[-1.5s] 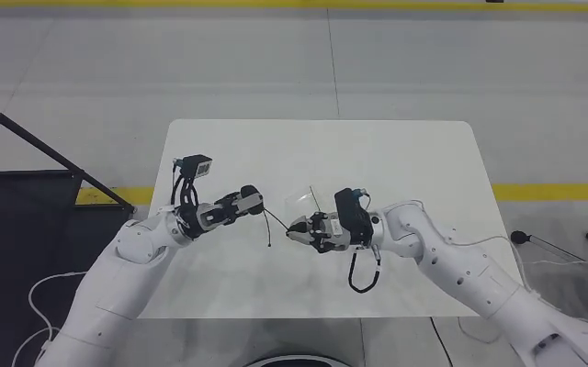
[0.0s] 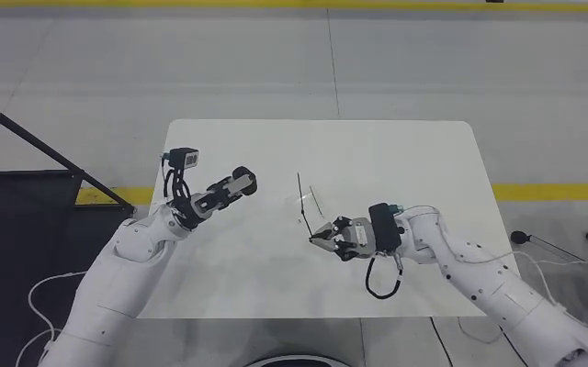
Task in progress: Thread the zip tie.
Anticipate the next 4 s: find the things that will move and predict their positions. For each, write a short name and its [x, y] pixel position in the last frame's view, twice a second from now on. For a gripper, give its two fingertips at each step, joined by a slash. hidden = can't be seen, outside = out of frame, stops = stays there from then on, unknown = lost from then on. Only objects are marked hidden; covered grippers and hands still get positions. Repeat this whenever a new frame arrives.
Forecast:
black zip tie: [302, 206] [295, 202] [287, 198] [301, 206] [308, 209] [303, 203] [301, 196] stops
robot's left gripper: [255, 174]/[250, 177] [250, 172]/[240, 185] stops
robot's right gripper: [309, 239]/[309, 239] [306, 227]/[306, 226] [305, 220]/[306, 220] [326, 221]/[326, 220] [336, 223]/[336, 223] [330, 218]/[330, 217] [324, 218]/[323, 212] [323, 221]/[323, 207] [329, 220]/[339, 183]

